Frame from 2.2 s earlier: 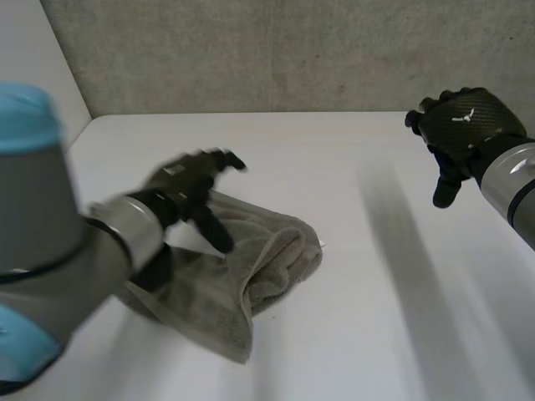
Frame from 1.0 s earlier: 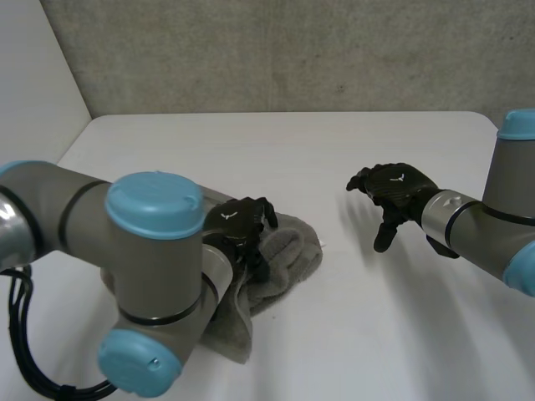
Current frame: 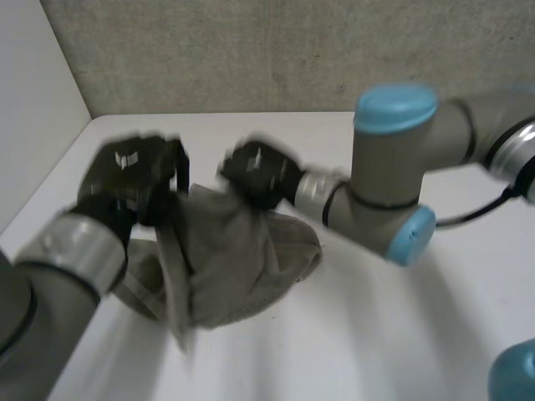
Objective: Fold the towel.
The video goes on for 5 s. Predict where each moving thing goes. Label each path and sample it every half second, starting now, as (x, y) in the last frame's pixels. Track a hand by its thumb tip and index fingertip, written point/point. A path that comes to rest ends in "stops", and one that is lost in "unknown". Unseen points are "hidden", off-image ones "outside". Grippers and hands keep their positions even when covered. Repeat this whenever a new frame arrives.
grey towel: (220, 259) (297, 171) (304, 235) (308, 238) (297, 228) (295, 226) (285, 87) (291, 148) (298, 217) (290, 183) (288, 166)
left hand: (171, 213)/(184, 190) (186, 117)/(199, 94) (201, 253)/(210, 231) (199, 241)/(211, 221) (192, 245)/(204, 225) (200, 239)/(213, 217) (179, 99)/(193, 72) (185, 182)/(204, 155) (186, 269)/(204, 244) (136, 196)/(150, 167) (106, 103)/(124, 72)
right hand: (244, 200)/(222, 174) (344, 144)/(326, 109) (380, 284)/(340, 216) (367, 298)/(343, 224) (382, 278)/(362, 228) (395, 235)/(371, 208) (402, 98)/(386, 69) (393, 174)/(376, 148) (393, 247)/(376, 225) (443, 176)/(426, 148) (475, 96)/(455, 65)

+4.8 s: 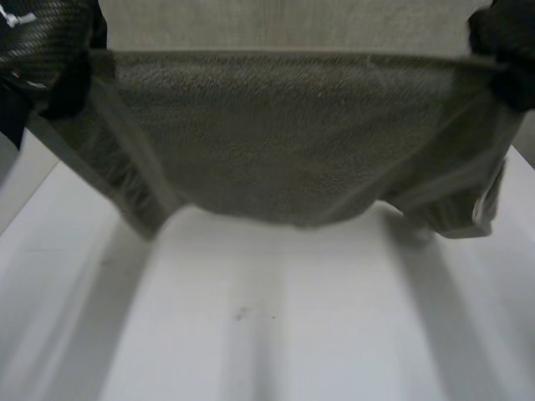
grey towel: (276, 138) (305, 209) (301, 204) (297, 199) (293, 194) (291, 183) (288, 172) (274, 173) (277, 133) (275, 143) (282, 219)
left hand: (79, 88)/(100, 48) (146, 127)/(160, 106) (139, 151)/(151, 129) (131, 174)/(142, 152) (124, 198)/(133, 175) (110, 178)/(120, 154) (95, 157)/(106, 132) (70, 55)/(84, 32) (94, 69)/(107, 44) (110, 129)/(120, 107) (118, 184)/(131, 165)
right hand: (498, 85)/(476, 50) (441, 113)/(422, 88) (435, 169)/(420, 135) (428, 225)/(418, 181) (421, 281)/(415, 228) (456, 224)/(448, 183) (492, 167)/(480, 138) (513, 73)/(498, 48) (464, 68)/(450, 42) (434, 136)/(417, 110) (439, 193)/(420, 172)

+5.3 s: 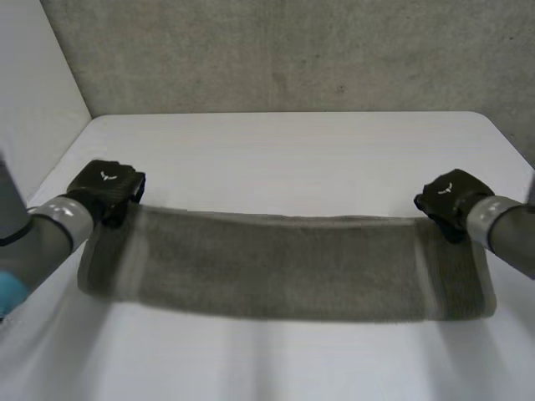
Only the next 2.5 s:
grey towel: (286, 264) (286, 262) (286, 260) (291, 254) (343, 268) (281, 271)
left hand: (122, 217)/(137, 200) (137, 223)/(153, 183) (152, 228)/(168, 165) (160, 233)/(176, 155) (157, 224)/(172, 142) (153, 221)/(167, 136)
right hand: (441, 227)/(422, 209) (447, 257)/(427, 226) (452, 286)/(431, 244) (462, 277)/(448, 253) (512, 199)/(497, 169) (216, 301)/(186, 267)

